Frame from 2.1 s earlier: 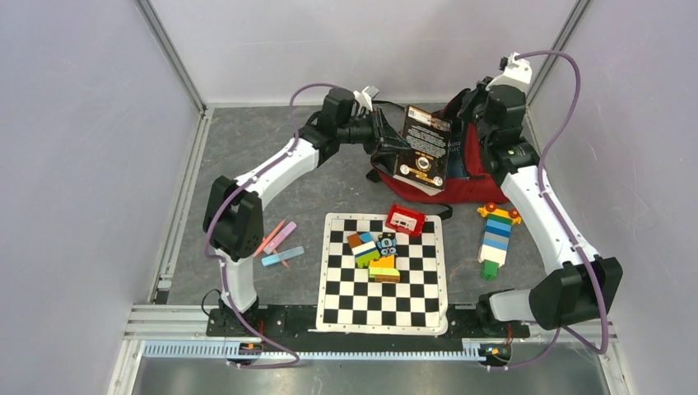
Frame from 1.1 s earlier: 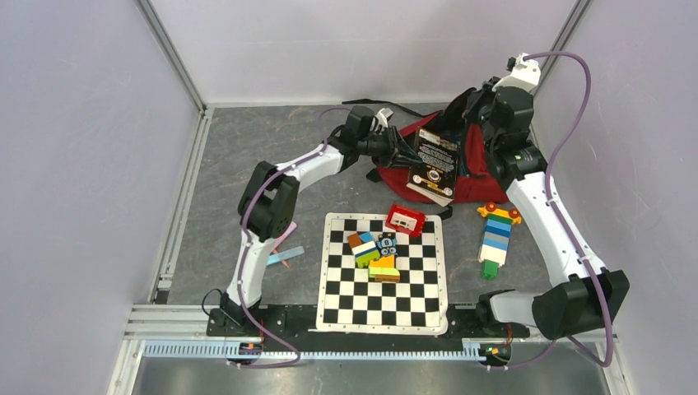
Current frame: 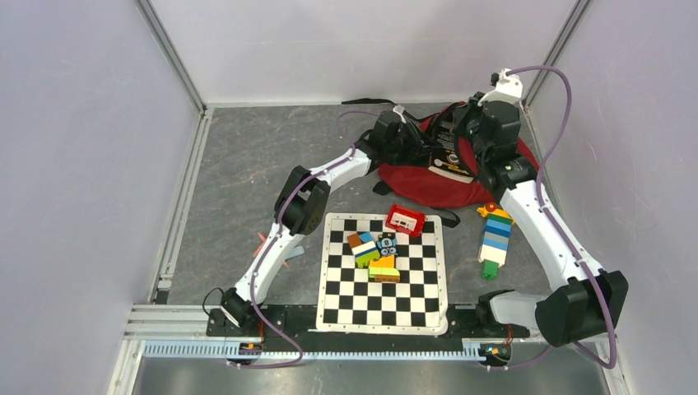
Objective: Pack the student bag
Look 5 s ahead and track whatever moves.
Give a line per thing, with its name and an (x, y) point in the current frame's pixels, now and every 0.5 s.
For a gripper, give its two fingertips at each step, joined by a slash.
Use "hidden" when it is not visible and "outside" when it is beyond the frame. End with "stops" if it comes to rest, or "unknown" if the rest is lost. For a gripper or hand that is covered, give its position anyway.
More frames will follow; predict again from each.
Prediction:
black book: (449, 153) (452, 154) (455, 157) (458, 160) (460, 163) (459, 159) (439, 152) (418, 147) hidden hidden hidden
red backpack: (455, 159) (455, 160) (455, 160) (455, 160) (455, 160) (454, 157) (440, 152) (421, 155) (411, 163) stops
robot's left gripper: (438, 148)/(440, 145) (438, 143)/(440, 140) (453, 161)/(459, 156) (415, 151)/(438, 143) (369, 152)/(395, 142) (387, 175)/(387, 175) (393, 135)/(393, 135) (374, 163)/(374, 163) (338, 175)/(356, 171) (323, 150)/(343, 141) (330, 155)/(352, 146)
robot's right gripper: (455, 109)/(455, 109) (454, 112)/(454, 112) (447, 115)/(447, 115) (451, 114)/(451, 114) (456, 114)/(456, 114) (456, 109)/(456, 109) (454, 61)/(454, 61) (427, 90)/(427, 90) (386, 143)/(386, 143) (362, 174)/(372, 165) (426, 149)/(444, 147)

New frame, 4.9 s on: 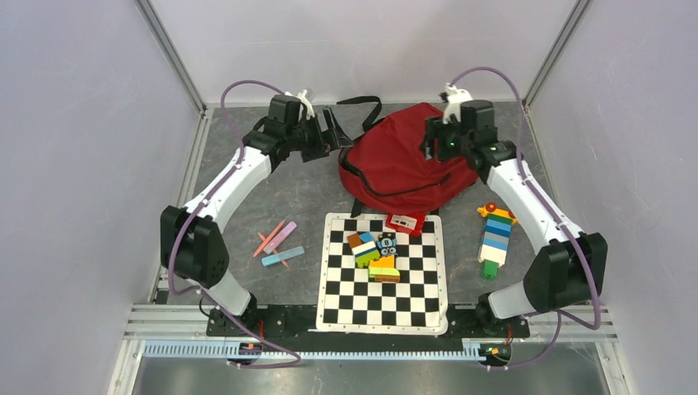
robot's left gripper: (330, 153)/(352, 144) (335, 158)/(359, 150) (337, 164)/(357, 157) (349, 171)/(349, 171) (349, 173)/(349, 173) (349, 173)/(349, 173) (349, 173)/(349, 173) (348, 170)/(348, 170) (325, 164)/(345, 157) (330, 153)/(355, 157) (384, 190)/(400, 208)
robot's right gripper: (418, 148)/(437, 144) (443, 176)/(453, 178) (444, 174)/(444, 174) (430, 182)/(430, 182) (445, 177)/(448, 177) (442, 178)/(448, 180) (438, 181)/(438, 181) (411, 190)/(411, 190) (390, 191)/(391, 191) (400, 158)/(414, 153) (440, 168)/(462, 172)

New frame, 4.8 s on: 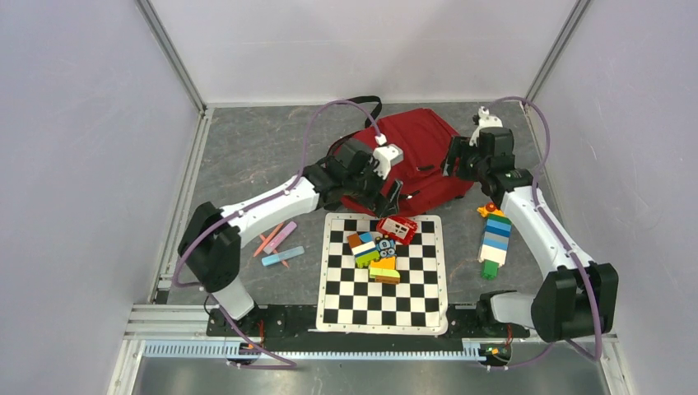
robot's left gripper: (379, 193)/(397, 210) (393, 186)/(403, 200) (396, 193)/(401, 200) (401, 203)/(401, 203) (399, 205)/(399, 205) (386, 202)/(386, 202) (368, 200)/(368, 200) (343, 192)/(343, 192) (350, 192)/(350, 192) stops
robot's right gripper: (440, 165)/(463, 167) (436, 174)/(457, 178) (435, 177)/(454, 182) (435, 182)/(457, 191) (431, 183)/(448, 193) (437, 182)/(437, 182) (444, 177)/(444, 177) (449, 165)/(453, 166) (387, 161)/(401, 145) (372, 209)/(380, 190) (369, 209)/(374, 194)

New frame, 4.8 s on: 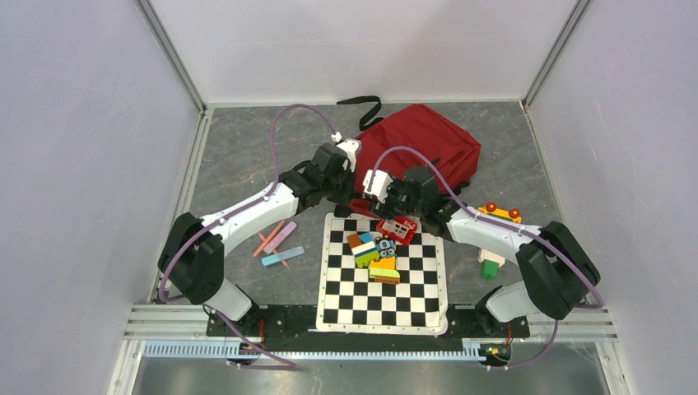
robot's left gripper: (354, 195)/(354, 195) (345, 188)/(345, 188) (337, 162)/(337, 162) (334, 152)/(334, 152) (330, 163)/(330, 163) (332, 164)/(332, 164) (333, 162)/(333, 162) (333, 158)/(333, 158) (334, 147)/(334, 147) (345, 140)/(345, 140) (351, 144)/(351, 144)
robot's right gripper: (370, 208)/(377, 190) (375, 195)/(375, 195) (390, 188)/(390, 188) (404, 196)/(404, 196) (362, 177)/(378, 158) (341, 173)/(355, 158) (342, 173)/(350, 164) (338, 181)/(345, 172) (346, 165)/(346, 165) (357, 161)/(357, 161) (358, 162)/(358, 162)

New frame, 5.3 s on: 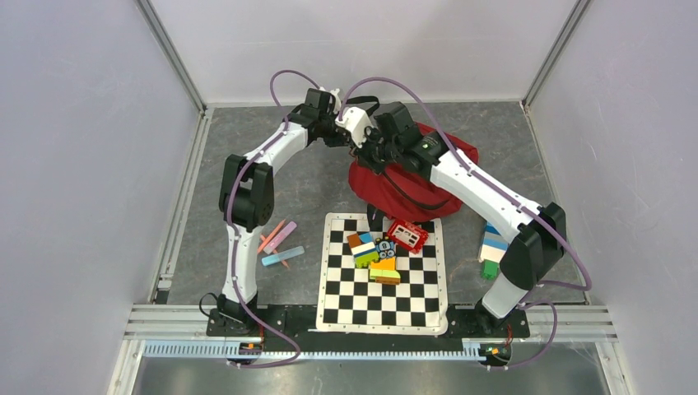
red backpack: (412, 168) (406, 176) (402, 181) stops
robot's left gripper: (352, 143)/(352, 143) (319, 140)/(341, 136) (324, 170)/(347, 164) (329, 186)/(342, 182) (334, 188)/(340, 185) (337, 187)/(337, 187) (337, 187)/(338, 187) (338, 187)/(338, 187) (340, 187)/(340, 187) (341, 184)/(341, 184) (329, 164)/(351, 159)
robot's right gripper: (356, 163)/(356, 163) (346, 152)/(363, 131) (429, 148)/(448, 145) (429, 163)/(445, 162) (430, 177)/(442, 177) (431, 175)/(431, 175) (421, 170)/(421, 170) (402, 158)/(402, 158) (375, 139)/(375, 139) (360, 140)/(360, 140) (384, 134)/(399, 127)

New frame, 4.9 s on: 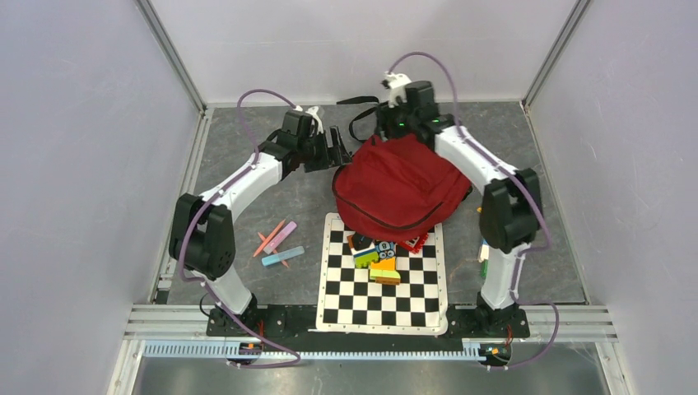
robot's left gripper: (329, 166)/(351, 161) (349, 154)/(370, 144) (366, 166)/(383, 151) (375, 176)/(385, 166) (380, 176)/(380, 176) (380, 176)/(380, 176) (380, 176)/(380, 176) (381, 175)/(381, 175) (381, 170)/(386, 168) (324, 159)/(351, 159) (257, 204)/(277, 201)
robot's right gripper: (375, 132)/(390, 126) (391, 166)/(403, 159) (399, 173)/(399, 173) (391, 187)/(391, 187) (389, 175)/(399, 165) (409, 169)/(422, 157) (411, 180)/(422, 168) (417, 157)/(417, 157) (424, 145)/(424, 145) stops

